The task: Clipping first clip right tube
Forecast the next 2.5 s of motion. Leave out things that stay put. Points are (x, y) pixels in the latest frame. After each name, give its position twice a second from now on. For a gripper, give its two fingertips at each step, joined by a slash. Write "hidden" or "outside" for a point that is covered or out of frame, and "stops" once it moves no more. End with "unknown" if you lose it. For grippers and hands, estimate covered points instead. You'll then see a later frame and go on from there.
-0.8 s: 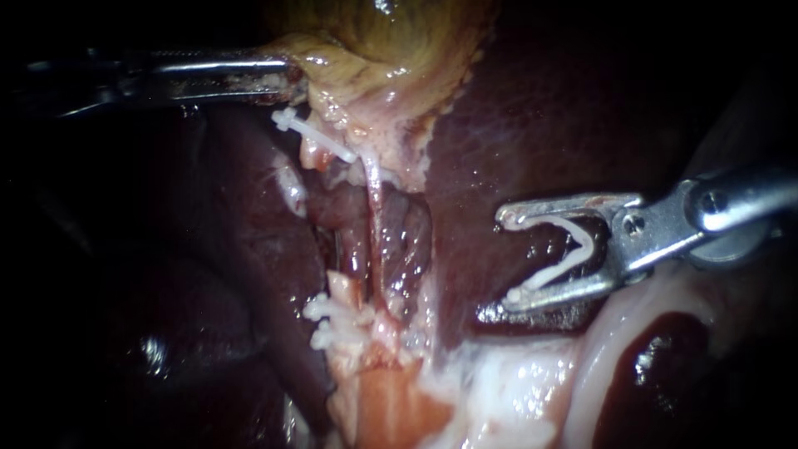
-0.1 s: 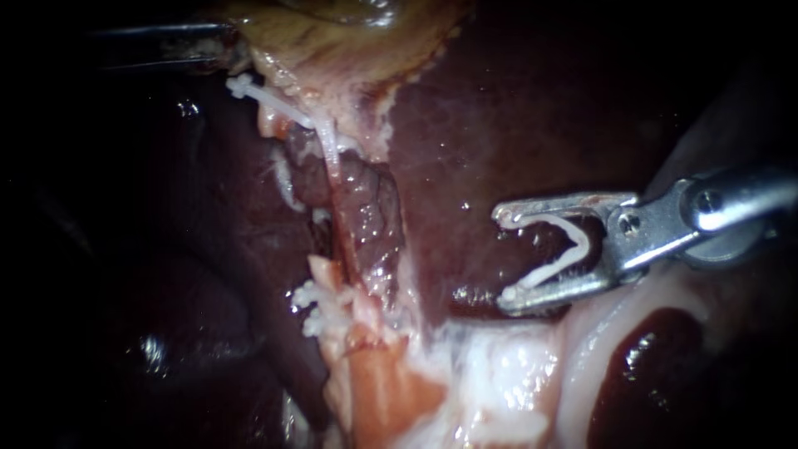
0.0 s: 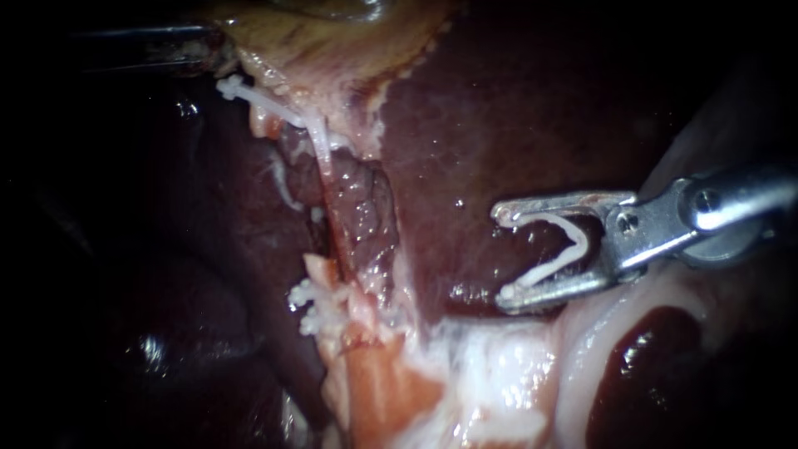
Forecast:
white surgical clip: (550, 252) (496, 257) (402, 279) (362, 324) stops
right gripper: (493, 212)/(496, 303) (442, 221)/(439, 307) (356, 245)/(346, 326) (305, 294)/(309, 378) (300, 317)/(306, 377) (305, 332)/(307, 360)

